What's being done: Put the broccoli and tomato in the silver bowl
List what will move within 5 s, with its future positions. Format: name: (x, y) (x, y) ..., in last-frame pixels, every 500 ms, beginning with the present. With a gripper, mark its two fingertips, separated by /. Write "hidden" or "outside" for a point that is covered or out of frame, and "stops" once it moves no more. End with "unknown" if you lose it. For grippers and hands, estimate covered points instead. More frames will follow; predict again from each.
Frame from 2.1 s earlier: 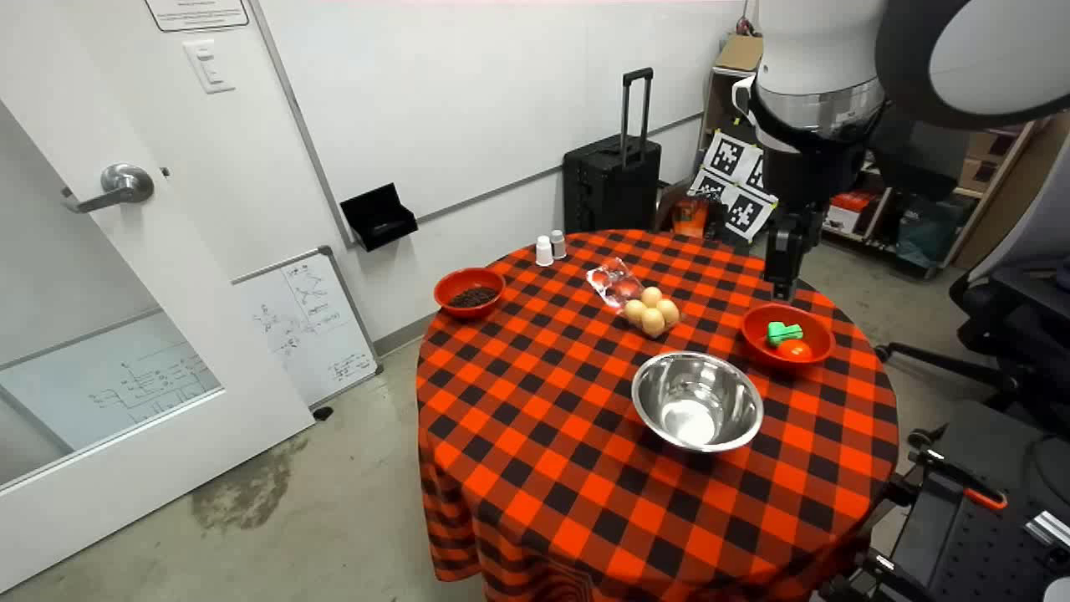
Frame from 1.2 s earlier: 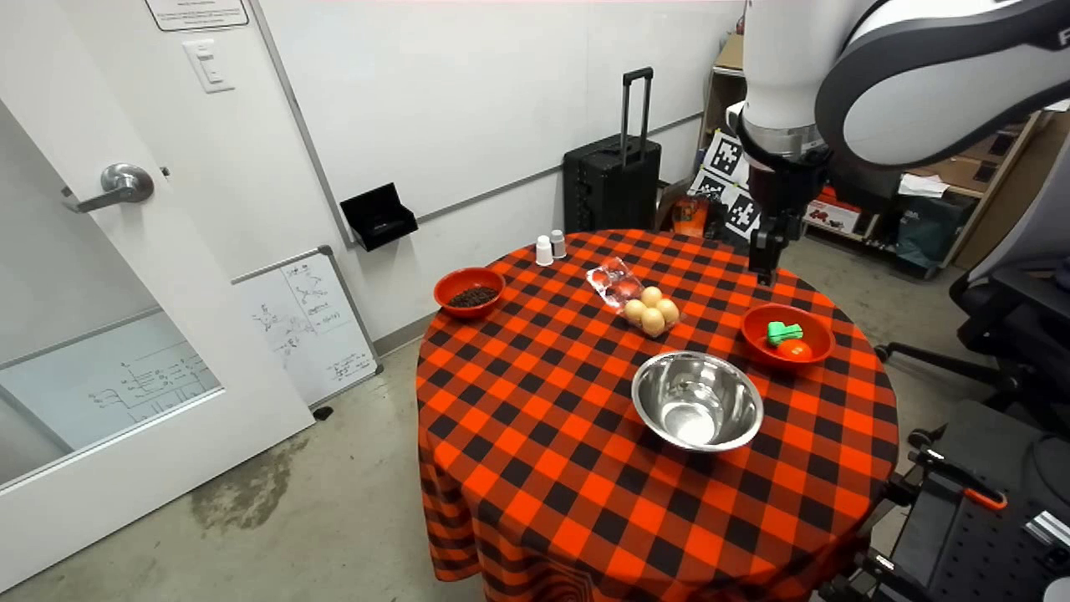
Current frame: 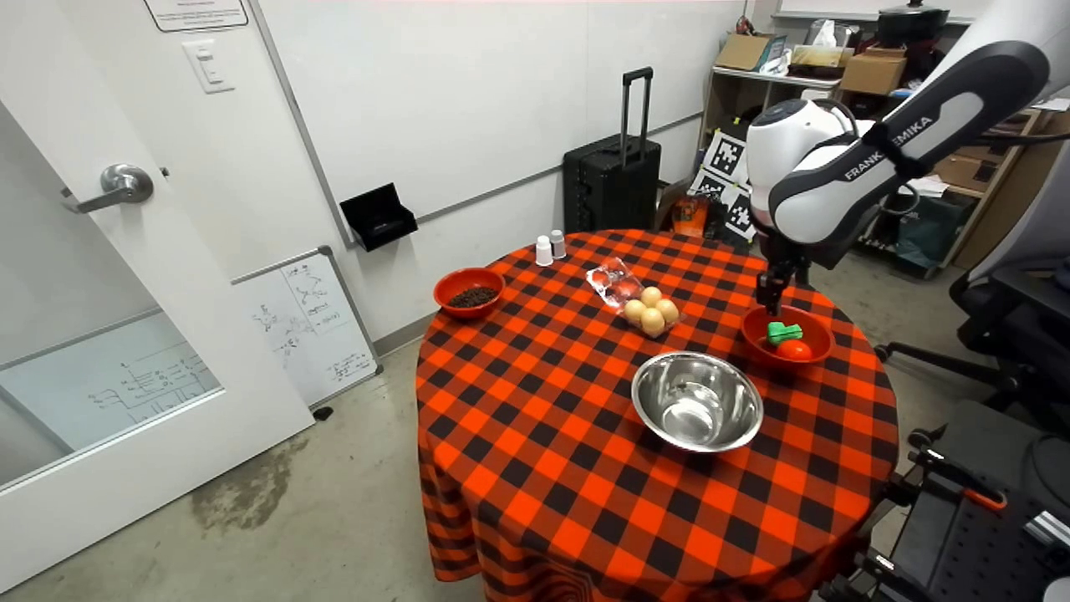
green toy broccoli: (784, 333) (784, 333) (784, 333) (783, 333) (787, 333) (781, 316) (775, 298) (757, 299) (727, 328) (708, 367) (705, 388)
gripper: (801, 283)/(776, 313) (789, 293)/(765, 322) (795, 309)/(771, 338) (794, 315)/(768, 344) (788, 324)/(773, 342) (785, 324)/(772, 341) (773, 290)/(759, 307) (753, 290)/(741, 304) (719, 318)/(710, 335) (702, 356)/(691, 374) (699, 385)/(681, 404)

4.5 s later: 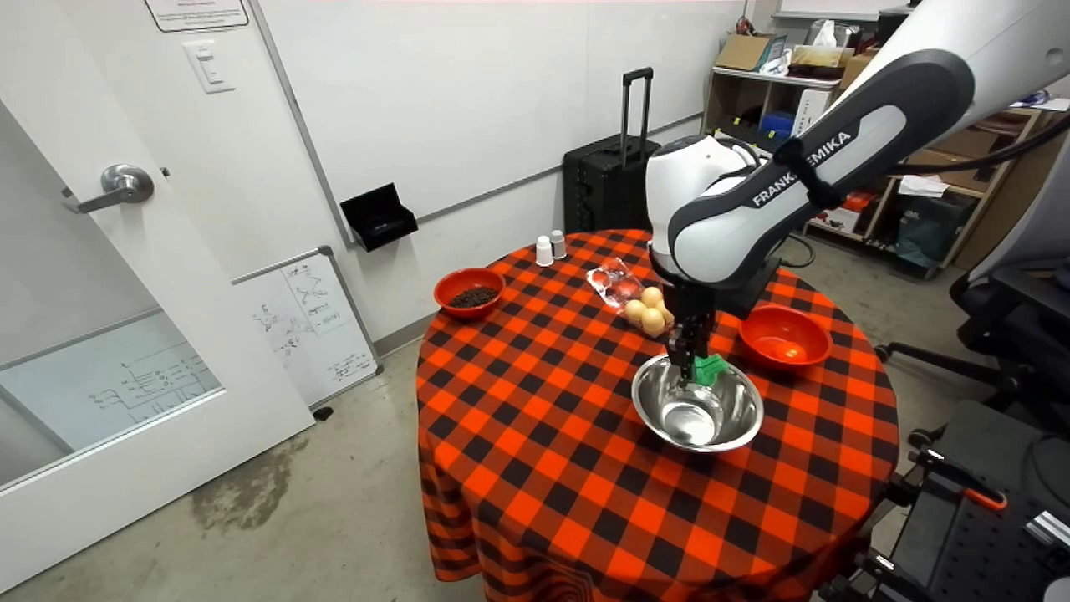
green toy broccoli: (707, 370) (705, 389) (702, 408) (698, 423) (691, 426) stops
gripper: (702, 359)/(690, 377) (699, 387)/(681, 406) (701, 402)/(683, 422) (704, 395)/(677, 423) (708, 359)/(676, 393) (752, 304)/(726, 337) (782, 289)/(760, 321) (801, 307)/(785, 339) (796, 326)/(784, 357) stops

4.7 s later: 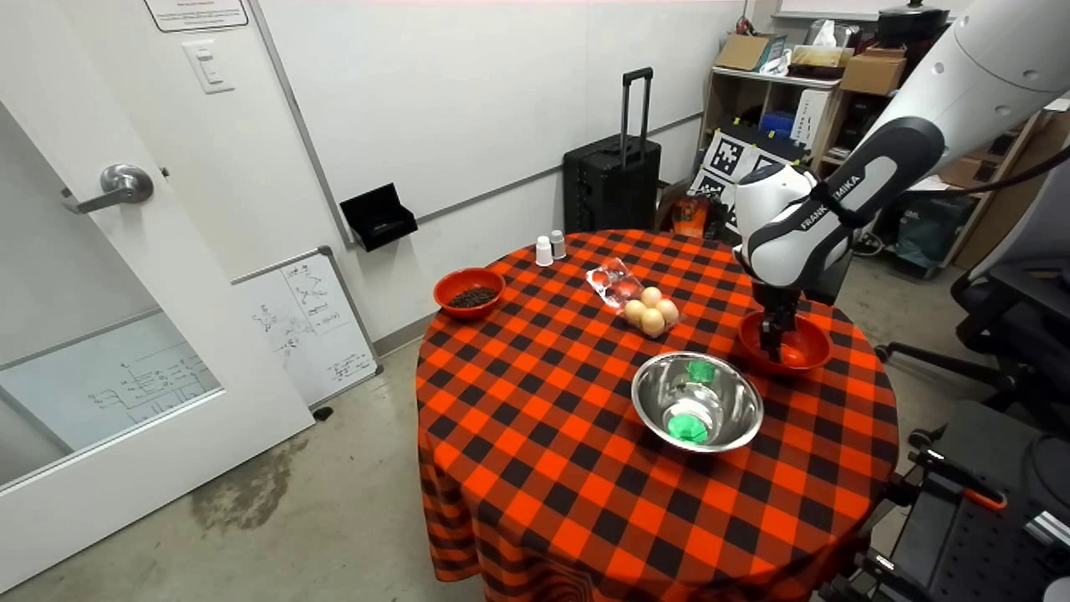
red toy tomato: (789, 353) (790, 348) (792, 342) (790, 325) (770, 310) (744, 331) (715, 369) (702, 387) (698, 392) stops
gripper: (791, 329)/(778, 359) (797, 343)/(787, 365) (794, 342)/(786, 361) (787, 317)/(778, 336) (766, 299)/(758, 318) (739, 326)/(729, 347) (710, 364)/(701, 388) (695, 379)/(685, 404) (699, 381)/(689, 411) (688, 362)/(676, 400) (691, 312)/(672, 346)

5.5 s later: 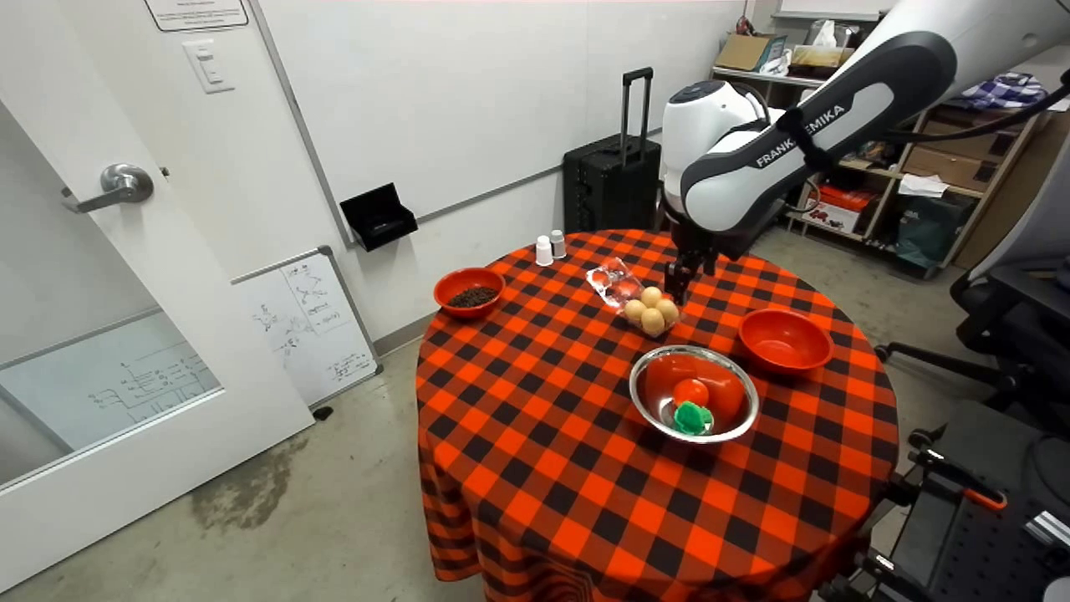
white toy egg: hidden hidden hidden hidden hidden hidden hidden (650, 314) (649, 298) (662, 289) (686, 297)
tan toy eggshell top: (652, 319) (652, 319) (652, 319) (652, 319) (652, 319) (652, 318) (651, 314) (651, 311) (649, 293) (661, 284) (685, 291)
gripper: (708, 275)/(682, 304) (698, 266)/(677, 296) (688, 281)/(683, 312) (680, 294)/(682, 326) (664, 296)/(666, 327) (650, 303)/(653, 333) (651, 312)/(652, 327) (652, 309)/(654, 324) (647, 285)/(648, 300) (660, 274)/(661, 289) (685, 283)/(688, 297)

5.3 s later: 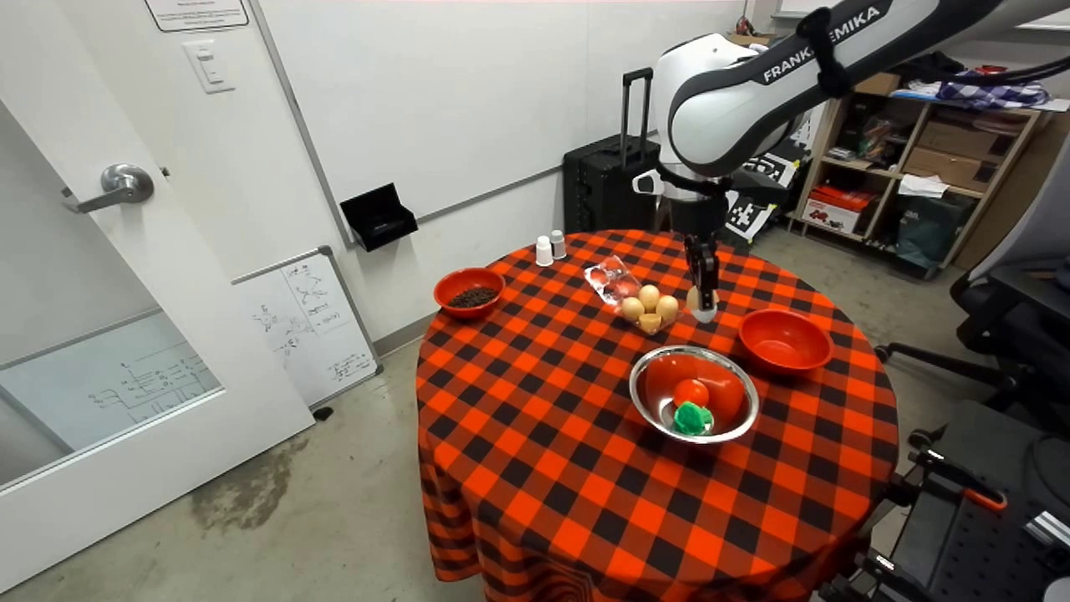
green toy broccoli: (692, 418) (692, 418) (692, 418) (692, 418) (684, 413) (675, 415) stops
silver bowl: (694, 395) (694, 395) (694, 395) (693, 394) (685, 391) (679, 391) stops
white toy egg: (702, 306) (714, 346) (693, 368) (663, 383) (652, 388) stops
tan toy eggshell top: (701, 299) (713, 339) (692, 361) (663, 375) (652, 379) (651, 375) (656, 349) (662, 323) (668, 306) (659, 299) (650, 297)
gripper: (702, 295)/(708, 308) (713, 335)/(719, 350) (697, 359)/(695, 372) (668, 374)/(660, 386) (658, 378)/(648, 389) (657, 373)/(647, 384) (656, 365)/(646, 376) (666, 327)/(654, 336) (681, 304)/(670, 313) (666, 295)/(655, 305) (658, 297)/(647, 307)

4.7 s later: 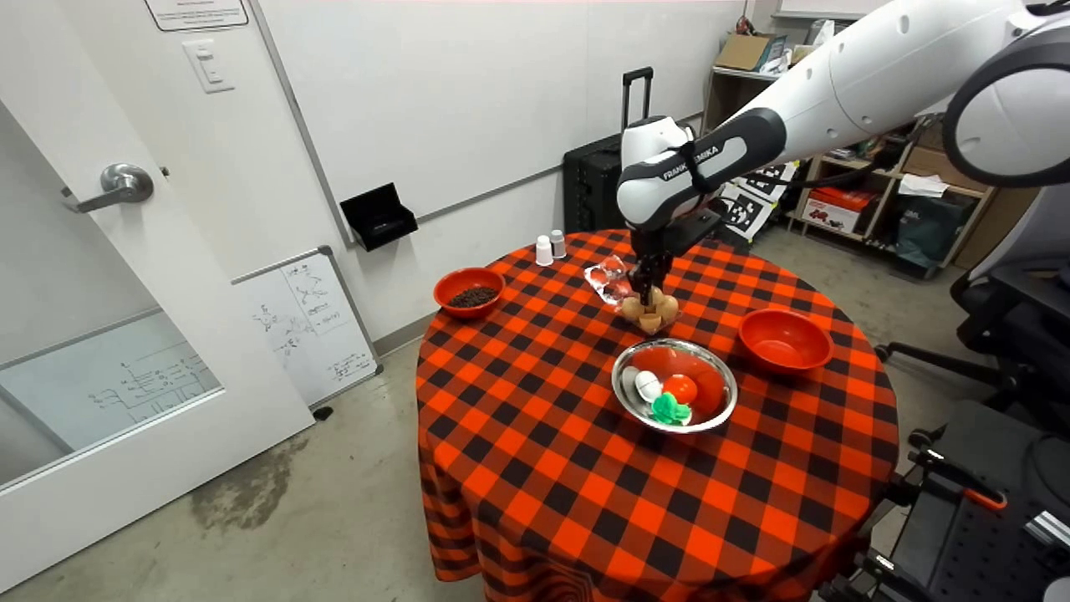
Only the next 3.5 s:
gripper: (660, 295)/(649, 305) (657, 297)/(646, 307) (655, 295)/(639, 310) (654, 288)/(631, 309) (668, 265)/(643, 285) (693, 257)/(667, 274) (758, 248)/(730, 262) (814, 233)/(790, 258)

